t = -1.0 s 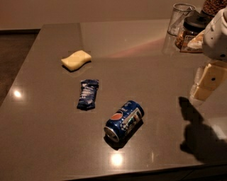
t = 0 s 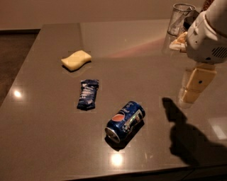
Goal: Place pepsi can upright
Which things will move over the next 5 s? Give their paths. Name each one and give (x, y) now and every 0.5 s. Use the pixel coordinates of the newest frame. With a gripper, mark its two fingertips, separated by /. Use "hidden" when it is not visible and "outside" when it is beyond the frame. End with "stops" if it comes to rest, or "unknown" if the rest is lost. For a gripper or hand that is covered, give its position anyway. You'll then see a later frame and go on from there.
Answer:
blue Pepsi can: (125, 122) (124, 121) (126, 122) (125, 122) (125, 122) (126, 123) (128, 118) (127, 111) (124, 109) (119, 109) (116, 105)
robot gripper: (170, 47)/(184, 106) (140, 61)/(170, 122) (111, 83)/(156, 142) (107, 97)/(150, 148) (103, 110)/(144, 153) (104, 122)/(135, 152) (108, 115)/(127, 139) (107, 103)/(120, 129) (106, 98)/(111, 124) (106, 93)/(106, 120) (108, 88)/(104, 113)

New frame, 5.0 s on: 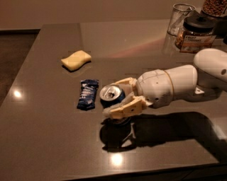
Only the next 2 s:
blue Pepsi can: (116, 105) (118, 105) stops
robot gripper: (108, 88)/(104, 113) (112, 88)/(107, 111) (116, 89)/(110, 111) (115, 86)/(110, 113) (116, 78)/(114, 125)

